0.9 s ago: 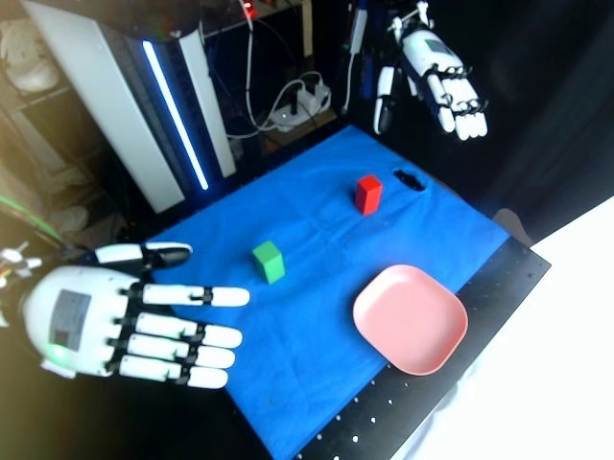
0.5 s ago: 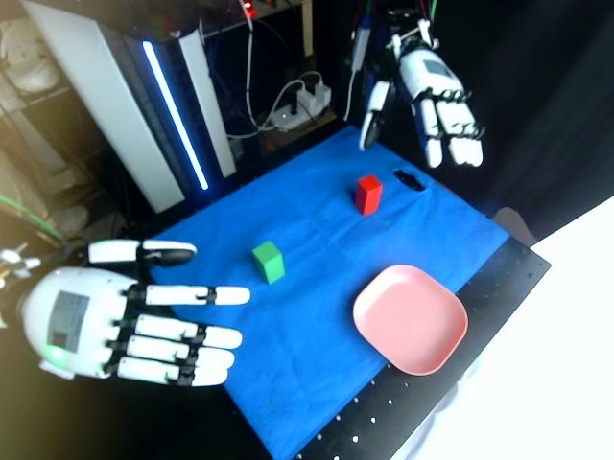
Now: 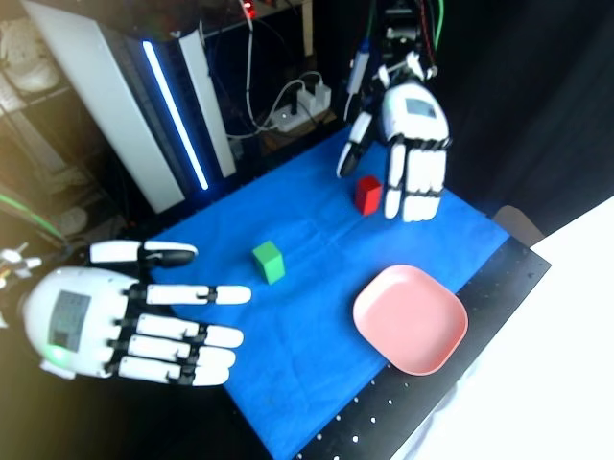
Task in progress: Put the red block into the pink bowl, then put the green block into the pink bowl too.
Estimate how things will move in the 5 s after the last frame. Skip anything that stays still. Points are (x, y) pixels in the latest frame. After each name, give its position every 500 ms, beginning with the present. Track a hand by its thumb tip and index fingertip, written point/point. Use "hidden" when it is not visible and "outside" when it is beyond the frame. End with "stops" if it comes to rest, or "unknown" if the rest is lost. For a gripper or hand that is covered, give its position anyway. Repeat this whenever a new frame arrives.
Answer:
red block: (368, 195) (375, 198) (389, 205) (410, 243) (403, 294) (390, 317) stops
left robot hand: (196, 253)/(249, 294) (196, 253)/(249, 296) (196, 253)/(250, 294) (199, 256)/(253, 298) (201, 262)/(254, 305) (208, 255)/(262, 298) (224, 240)/(285, 271) (240, 238)/(303, 255) (255, 250)/(303, 256) (291, 248)/(323, 250) (360, 246)/(391, 245)
right robot hand: (341, 175)/(390, 216) (357, 186)/(381, 213) (371, 196)/(390, 218) (389, 234)/(415, 260) (390, 261)/(431, 303) (381, 228)/(443, 276) (369, 172)/(436, 198) (368, 139)/(439, 147) (374, 140)/(449, 140) (372, 142)/(445, 142) (368, 144)/(441, 148)

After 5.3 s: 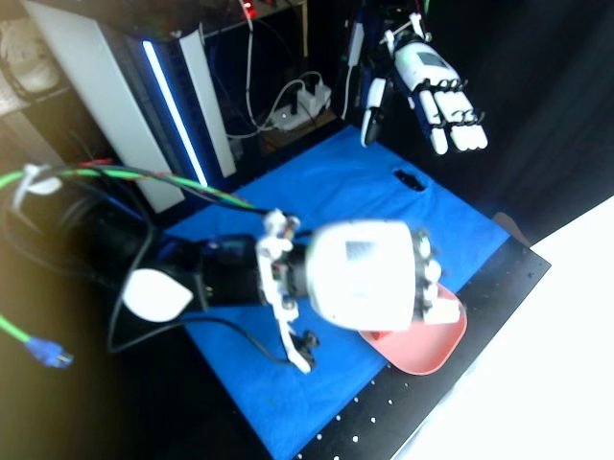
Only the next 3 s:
left robot hand: (396, 257)/(424, 252) (407, 263)/(437, 263) (414, 264)/(453, 269) (409, 244)/(483, 255) (403, 224)/(513, 241) (317, 228)/(410, 262) (223, 218)/(266, 266)
right robot hand: (366, 146)/(441, 152) (365, 148)/(439, 156) (365, 150)/(437, 158) (365, 150)/(437, 159) (365, 150)/(436, 159) (361, 140)/(436, 139) (347, 122)/(429, 108)

